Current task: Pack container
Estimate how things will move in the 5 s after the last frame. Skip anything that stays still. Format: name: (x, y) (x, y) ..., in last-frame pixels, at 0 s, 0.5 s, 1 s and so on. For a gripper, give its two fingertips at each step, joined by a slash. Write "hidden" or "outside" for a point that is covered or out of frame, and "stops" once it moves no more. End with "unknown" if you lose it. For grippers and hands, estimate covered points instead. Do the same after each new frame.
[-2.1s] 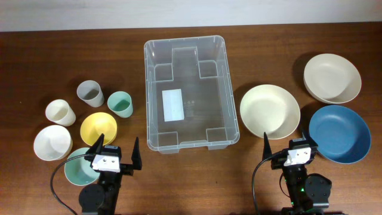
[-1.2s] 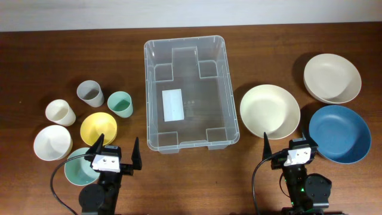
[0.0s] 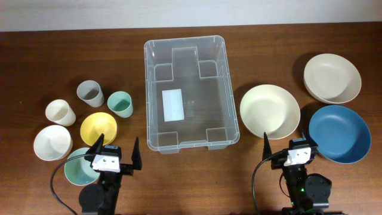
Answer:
large cream bowl: (270, 112) (270, 112) (270, 112) (270, 112) (270, 112) (270, 104) (270, 95) (268, 84) (237, 46) (189, 64) (186, 77)
robot's left gripper: (104, 134)/(136, 138) (102, 135)/(134, 137) (99, 139)/(130, 136) (83, 119)/(116, 110) (90, 114)/(122, 105) (94, 113)/(119, 106) (98, 112)/(115, 107) stops
robot's right gripper: (266, 133)/(298, 128) (276, 131)/(308, 132) (282, 99)/(317, 101) (290, 94)/(316, 102) (280, 101)/(303, 108) (280, 108)/(292, 112) (286, 110)/(286, 110) (297, 91)/(297, 91) (261, 52)/(261, 52) (215, 71)/(215, 71) (210, 80)/(210, 80)

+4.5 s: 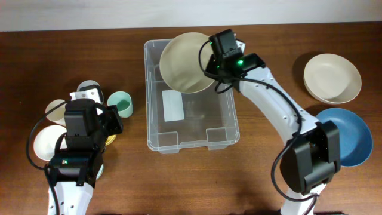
large cream bowl: (189, 63) (186, 76) (183, 85) stops
large beige bowl: (332, 78) (332, 78) (332, 78) (332, 78) (333, 78) (336, 79) (345, 74) (305, 53) (208, 36) (186, 68) (186, 83)
robot's left gripper: (99, 112)/(115, 108) (99, 113)/(115, 109) (99, 114)/(115, 109) (98, 114)/(115, 109) (98, 114)/(115, 109) (98, 114)/(115, 109) (98, 114)/(115, 109) (93, 115)/(121, 108) (91, 116)/(122, 108) (51, 110)/(89, 101) (53, 111)/(90, 102)
robot's right gripper: (217, 70)/(217, 70) (210, 80)/(210, 80) (207, 80)/(212, 82) (242, 41)/(265, 38) (303, 71)/(327, 73) (296, 86)/(314, 86) (311, 87)/(311, 87) (293, 31)/(293, 31) (172, 71)/(173, 71) (167, 90)/(167, 90) (181, 79)/(185, 75)

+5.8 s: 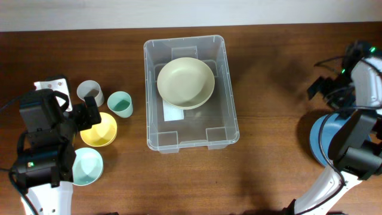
large blue bowl: (341, 143) (340, 140) (320, 89) (281, 77) (240, 78) (199, 78) (190, 78) stops
robot's left gripper: (53, 109)/(90, 100) (54, 108)/(91, 100) (54, 108)/(91, 100) (54, 108)/(91, 100) (54, 108)/(91, 100) (56, 106)/(93, 98) (106, 103)/(136, 103) (109, 99)/(136, 99) (116, 103)/(143, 104) (122, 108)/(141, 109) (129, 104)/(129, 104)
robot's right gripper: (308, 102)/(332, 120) (306, 122)/(312, 127) (304, 96)/(304, 96) (192, 70)/(192, 70) (173, 96)/(175, 93) (249, 46)/(283, 40) (332, 66)/(362, 84) stops

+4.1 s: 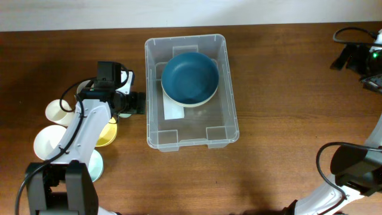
green cup: (121, 105) hidden hidden hidden hidden hidden (205, 121) stops
robot's left gripper: (117, 103)/(143, 104) (124, 109)/(138, 110) (129, 99)/(129, 99) (128, 67)/(129, 67) (186, 90)/(186, 90) (213, 117)/(214, 117) (216, 123)/(220, 125) (209, 101)/(219, 106) (79, 70)/(102, 66) (88, 89)/(106, 85) (103, 95)/(104, 95)
robot's right gripper: (332, 67)/(362, 84) (332, 67)/(361, 85) (332, 68)/(361, 85) (327, 73)/(358, 90) (288, 88)/(322, 98) (277, 120)/(307, 132) stops

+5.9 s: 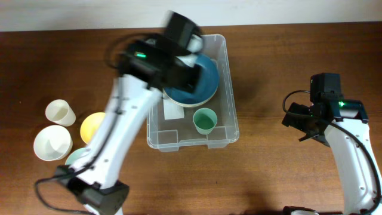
cream cup: (60, 113) (60, 113) (60, 113) (60, 113) (60, 113) (60, 113) (90, 75) (158, 93) (201, 113) (205, 119) (205, 119)
robot's left gripper: (190, 81)/(191, 81) (216, 118)/(217, 118) (199, 110)/(220, 120) (44, 80)/(76, 67) (57, 115)/(80, 102) (73, 108)/(73, 108) (93, 70)/(93, 70) (174, 94)/(174, 94) (212, 116)/(212, 116) (197, 114)/(225, 126) (85, 89)/(121, 79)

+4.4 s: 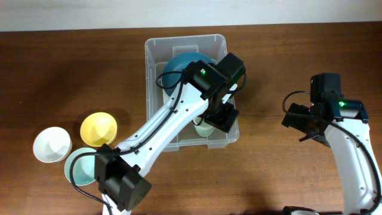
small yellow bowl: (98, 130) (98, 130) (98, 128) (97, 126) (95, 112) (140, 109) (171, 116) (175, 124) stops
small mint bowl: (84, 167) (84, 167) (84, 167) (84, 167) (84, 167) (84, 167) (84, 167) (84, 167) (84, 167) (85, 166) (89, 149)
robot's left gripper: (201, 115)/(227, 127) (113, 88)/(149, 84) (89, 116)/(117, 104) (111, 124)/(119, 121) (112, 106)/(112, 106) (167, 85)/(167, 85) (184, 123)/(186, 123) (156, 111)/(175, 113) (74, 135)/(98, 123) (92, 165)/(109, 152) (104, 153)/(104, 153)

